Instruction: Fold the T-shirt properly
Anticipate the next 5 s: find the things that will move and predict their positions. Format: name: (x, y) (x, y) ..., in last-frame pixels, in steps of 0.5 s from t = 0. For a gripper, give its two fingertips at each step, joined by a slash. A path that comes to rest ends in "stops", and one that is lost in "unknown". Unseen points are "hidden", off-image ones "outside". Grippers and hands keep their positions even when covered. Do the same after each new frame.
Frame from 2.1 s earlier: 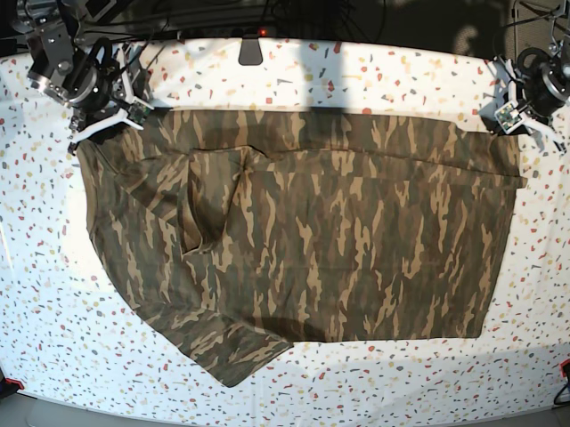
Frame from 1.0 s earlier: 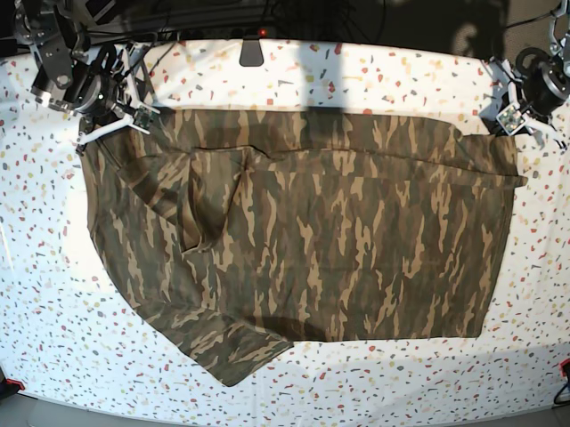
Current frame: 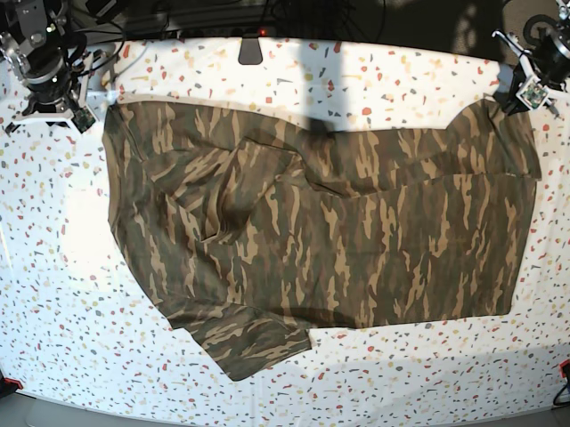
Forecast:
camouflage T-shirt: (313, 227) (313, 227) (313, 227) (313, 227) (313, 227) (313, 227) (312, 225) (306, 212) (297, 191) (301, 181) (302, 177)
robot's left gripper: (509, 114)/(508, 113) (509, 114)/(508, 114) (509, 116)/(508, 115) (509, 116)/(508, 115) (509, 116)/(508, 115) (509, 116)/(508, 115) (509, 116)/(508, 115) (509, 113)/(508, 113) (507, 87)/(506, 87) (545, 88)/(545, 87) (561, 89)/(542, 76)
robot's right gripper: (77, 124)/(76, 125) (123, 123)/(105, 144) (158, 114)/(146, 138) (172, 109)/(158, 133) (166, 93)/(155, 117) (159, 106)/(147, 130) (144, 107)/(140, 116) (118, 124)/(117, 125) (113, 70)/(113, 71) (115, 67)/(114, 68) (115, 60)/(102, 75)

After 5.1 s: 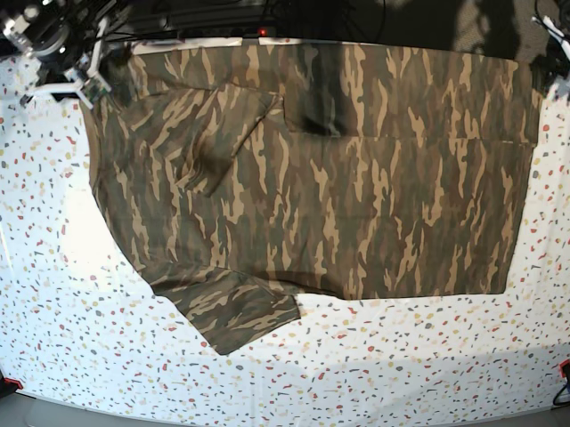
robot's left gripper: (568, 99)/(549, 87) outside/(554, 207) (548, 278)/(532, 280) (537, 291)/(521, 295) (529, 273)/(513, 278) (508, 258)/(496, 261) (486, 259)/(475, 261) (506, 263)/(494, 266) (505, 268)/(493, 270) (502, 258)/(489, 260) (479, 256)/(478, 256)
robot's right gripper: (111, 81)/(96, 96) (103, 179)/(86, 189) (80, 241)/(64, 246) (122, 272)/(108, 276) (177, 319)/(163, 322) (176, 319)/(162, 322) (177, 319)/(163, 322) (177, 318)/(163, 321) (194, 315)/(180, 318) (194, 312)/(180, 315) (195, 317)/(181, 320)

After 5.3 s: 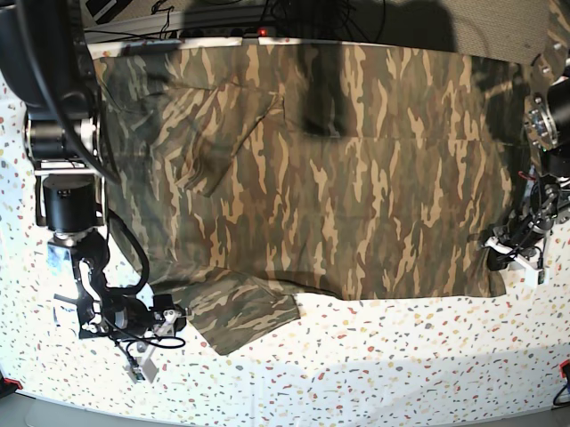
camouflage T-shirt: (302, 176) (302, 176) (302, 176) (303, 177) (303, 179) (304, 171) (305, 149) (301, 127) (298, 118) stops
robot's left gripper: (480, 257)/(479, 257) (480, 257)/(479, 257) (480, 258)/(479, 258) (480, 258)/(479, 258) (479, 264)/(478, 264) (505, 268)/(504, 268) (508, 229)/(507, 229) (524, 193)/(523, 193) (521, 170)/(513, 168) (527, 174)/(510, 171) (525, 177)/(509, 174)
robot's right gripper: (189, 327)/(174, 331) (191, 293)/(169, 305) (156, 271)/(134, 280) (159, 265)/(158, 266) (165, 296)/(164, 296) (168, 272)/(166, 273) (115, 228)/(113, 229) (88, 172)/(86, 173) (111, 144)/(96, 150) (120, 188)/(97, 199) (150, 224)/(129, 230)

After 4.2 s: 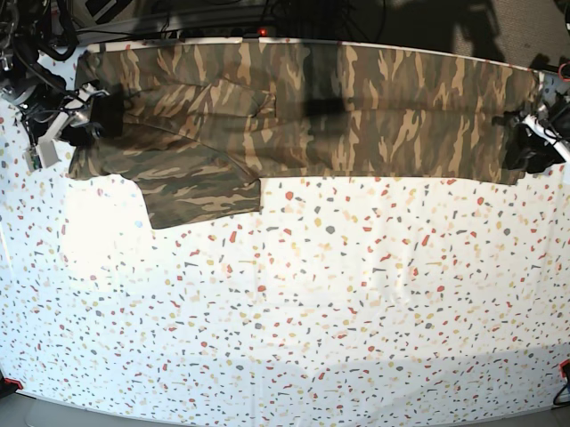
robot's left gripper: (525, 171)/(509, 167) (524, 173)/(507, 170) (525, 177)/(509, 174) (525, 176)/(508, 173) (525, 177)/(509, 174) (525, 176)/(508, 173) (525, 175)/(508, 173) (525, 176)/(508, 173) (525, 176)/(508, 173) (538, 169)/(521, 166) (548, 139)/(535, 142)
robot's right gripper: (115, 143)/(92, 154) (137, 208)/(114, 218) (163, 225)/(143, 230) (185, 226)/(165, 233) (177, 230)/(175, 231) (197, 227)/(196, 228) (245, 143)/(243, 144) (261, 95)/(259, 97) (277, 84)/(261, 110) (258, 118)/(240, 143) (262, 117)/(244, 142)

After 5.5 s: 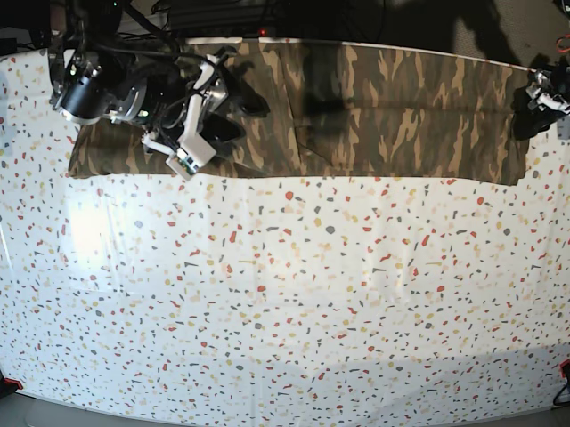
camouflage T-shirt: (303, 111) (302, 112) (313, 118) (333, 126) (338, 126) (342, 126) (336, 126) (330, 125) stops
robot's left gripper: (522, 129)/(510, 131) (511, 125)/(506, 126) (526, 148)/(524, 148) outside (550, 176)/(548, 176) (479, 165)/(476, 165) (376, 134)/(373, 133) (384, 151)/(366, 144) (444, 178)/(425, 173) (524, 184)/(505, 183) (523, 185)/(504, 184)
robot's right gripper: (262, 116)/(244, 142) (262, 116)/(244, 142) (260, 135)/(240, 160) (290, 158)/(267, 181) (291, 163)/(266, 185) (290, 170)/(265, 192) (289, 169)/(264, 190) (289, 168)/(264, 190) (263, 137)/(241, 160) (184, 151)/(161, 166) (165, 117)/(147, 126)

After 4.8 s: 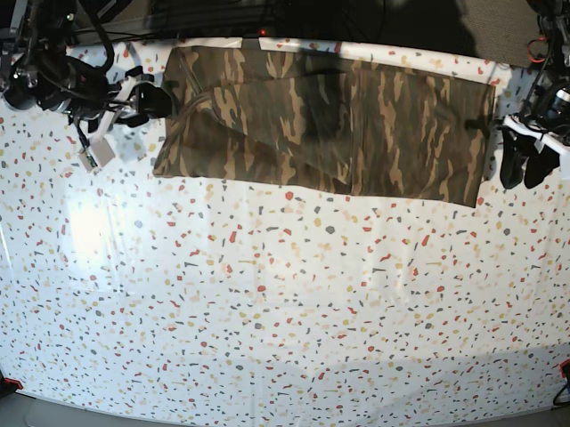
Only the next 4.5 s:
camouflage T-shirt: (327, 125) (327, 125) (329, 125) (309, 130) (289, 135) (311, 141) (352, 145) (356, 142) (363, 139) (361, 139)
robot's left gripper: (523, 185)/(504, 184) (523, 185)/(504, 184) (523, 185)/(504, 184) (523, 184)/(503, 183) (484, 146)/(466, 144) (443, 135)/(425, 131) (441, 135)/(423, 130) (441, 135)/(423, 130) (441, 135)/(423, 130) (469, 141)/(452, 136)
robot's right gripper: (168, 121)/(148, 133) (170, 114)/(152, 122) (226, 97)/(210, 109) (184, 133)/(183, 133) (164, 149)/(162, 150) (267, 146)/(265, 148) (373, 157)/(371, 160) (412, 137)/(410, 139) (446, 133)/(435, 149) (469, 142)/(459, 162)

